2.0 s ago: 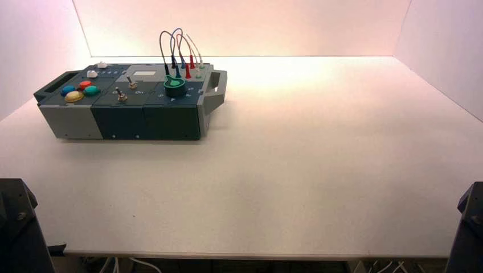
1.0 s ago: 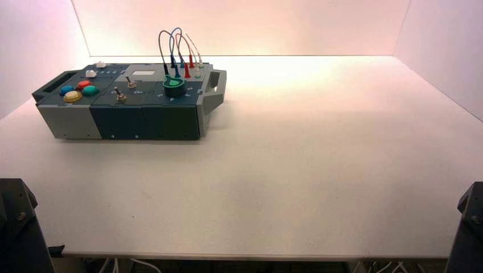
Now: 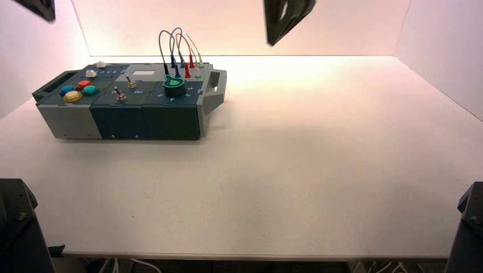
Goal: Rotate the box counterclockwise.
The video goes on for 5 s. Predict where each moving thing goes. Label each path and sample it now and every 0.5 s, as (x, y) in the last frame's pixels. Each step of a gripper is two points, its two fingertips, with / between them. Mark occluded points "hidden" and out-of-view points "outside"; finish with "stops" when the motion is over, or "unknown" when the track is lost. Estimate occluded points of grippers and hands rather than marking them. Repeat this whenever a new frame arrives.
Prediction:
control box with buttons and wires: (131, 100) (131, 100) (131, 100) (131, 100) (131, 100) (132, 100) (134, 99) (136, 99) (135, 101) (123, 103) (117, 103)
robot's left gripper: (43, 17)/(43, 17) (58, 52)/(58, 52) (60, 56)/(60, 56) (69, 54)/(69, 54) (84, 64)/(85, 64) (84, 68)/(84, 68) (80, 72)/(80, 72) (74, 79)/(74, 79) (68, 90)/(68, 90) (87, 90)/(87, 90) (79, 68)/(79, 68)
robot's right gripper: (273, 41)/(273, 41) (244, 72)/(244, 72) (227, 101)/(228, 101) (223, 117)/(223, 117) (216, 120)/(216, 120) (209, 118)/(209, 118) (223, 110)/(224, 110) (227, 98)/(227, 98) (227, 87)/(227, 86) (205, 74)/(205, 74) (211, 76)/(211, 76)

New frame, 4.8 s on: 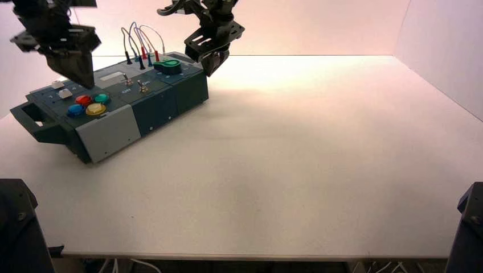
robot's left gripper: (86, 85)/(86, 85) (62, 38)/(62, 38) (24, 62)/(24, 62) (30, 66)/(31, 66) (37, 81)/(38, 81) (38, 88)/(38, 88) (46, 88)/(46, 88) (41, 97)/(41, 97) (25, 65)/(25, 65) (31, 78)/(31, 78) (39, 91)/(39, 91)
robot's right gripper: (206, 74)/(206, 74) (216, 75)/(217, 75) (224, 77)/(224, 77) (209, 84)/(209, 84) (193, 83)/(193, 83) (197, 87)/(197, 86) (192, 81)/(192, 81) (186, 75)/(187, 75) (193, 68)/(193, 68) (198, 65)/(198, 65) (198, 50)/(198, 50)

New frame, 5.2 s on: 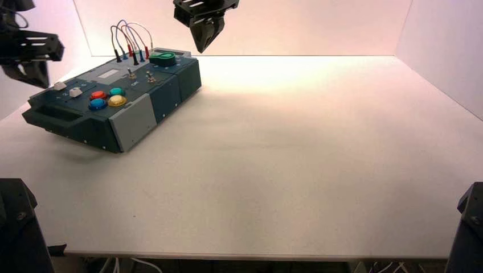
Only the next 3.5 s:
control box with buttons and wires: (117, 98) (116, 98) (116, 98) (117, 98) (122, 99) (130, 99) stops
robot's left gripper: (48, 88)/(48, 88) (49, 76)/(49, 76) (30, 73)/(30, 73) (40, 95)/(40, 95) (52, 101)/(52, 101) (64, 99)/(64, 99) (63, 44)/(63, 44) (80, 30)/(80, 30)
robot's right gripper: (198, 47)/(198, 47) (211, 36)/(211, 36) (226, 39)/(226, 39) (229, 36)/(229, 36) (228, 34)/(228, 34) (230, 27)/(230, 27) (250, 26)/(250, 26) (272, 38)/(273, 38)

